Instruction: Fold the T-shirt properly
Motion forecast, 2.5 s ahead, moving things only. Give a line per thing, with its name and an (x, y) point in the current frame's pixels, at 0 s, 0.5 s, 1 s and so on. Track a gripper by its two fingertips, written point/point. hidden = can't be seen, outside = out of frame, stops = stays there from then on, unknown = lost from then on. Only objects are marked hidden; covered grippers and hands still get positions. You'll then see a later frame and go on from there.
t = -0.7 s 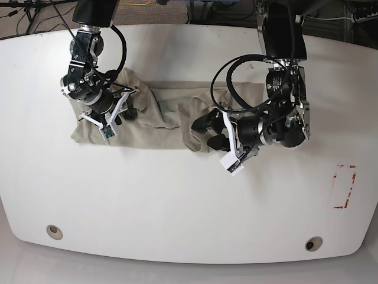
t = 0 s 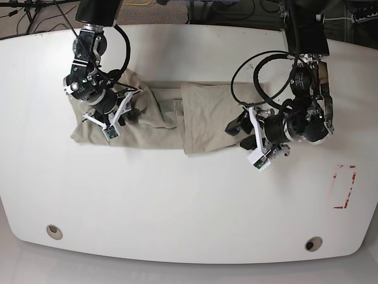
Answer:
beige T-shirt: (167, 114) (165, 114) (171, 115) (188, 114) (210, 111) (223, 110)
robot's left gripper: (238, 144)/(227, 133) (239, 124)/(237, 122) (244, 125)/(242, 124) (269, 118)/(268, 117) (297, 113)/(294, 110) unknown
robot's right gripper: (132, 122)/(123, 126) (129, 135)/(119, 139) (117, 127)/(108, 131) (117, 126)/(107, 130) (140, 124)/(130, 129) unknown

